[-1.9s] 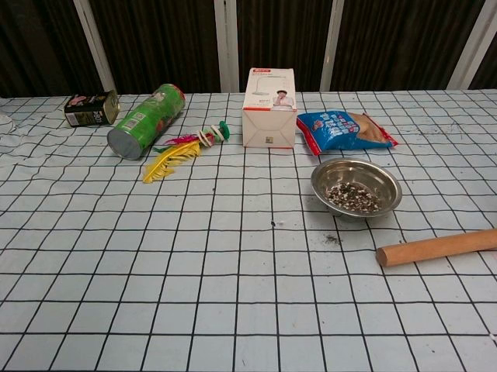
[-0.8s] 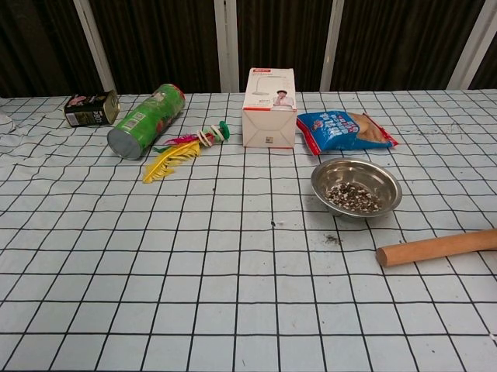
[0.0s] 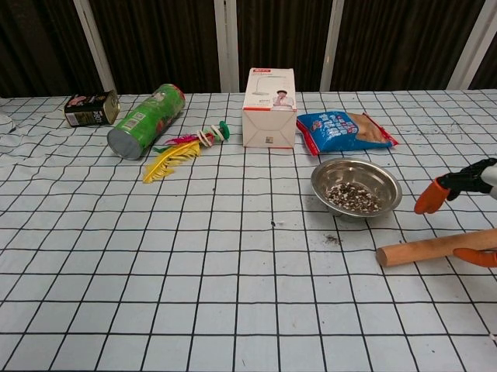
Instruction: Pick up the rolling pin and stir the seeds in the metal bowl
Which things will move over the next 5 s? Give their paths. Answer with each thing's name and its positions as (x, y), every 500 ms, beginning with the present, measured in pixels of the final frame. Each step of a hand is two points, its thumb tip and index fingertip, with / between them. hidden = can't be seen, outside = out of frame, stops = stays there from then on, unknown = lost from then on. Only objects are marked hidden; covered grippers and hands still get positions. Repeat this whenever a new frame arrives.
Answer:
wooden rolling pin: (441, 247) (441, 247) (441, 247) (441, 247) (441, 247) (441, 248) (440, 259) (440, 243) (457, 188) (482, 156) (479, 105)
robot hand with orange fingertips: (454, 252)/(416, 211) (425, 261)/(398, 230) (417, 264)/(394, 236) (402, 266)/(383, 243) (398, 266)/(384, 247) (397, 268)/(386, 250) (394, 271)/(386, 253) (394, 252)/(386, 232) (420, 167)/(415, 145) outside outside

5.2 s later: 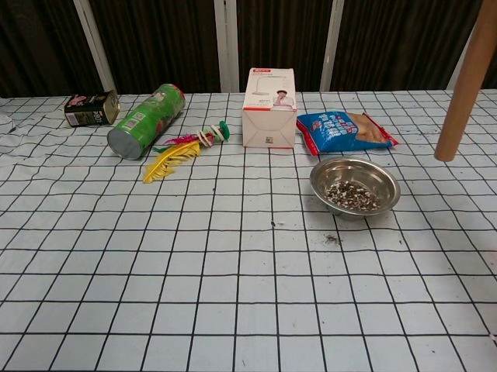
wooden rolling pin: (470, 77) (405, 74) (369, 87) (362, 109) (362, 120) (362, 118) (365, 113) (371, 114) (392, 66) (478, 59) hidden
robot hand with orange fingertips: outside (419, 0)/(429, 0) (375, 17)/(385, 9) (365, 41)/(375, 33) (364, 56)/(375, 46) (363, 54)/(374, 43) (367, 49)/(378, 37) (372, 52)/(383, 42) (402, 0)/(412, 0) outside outside

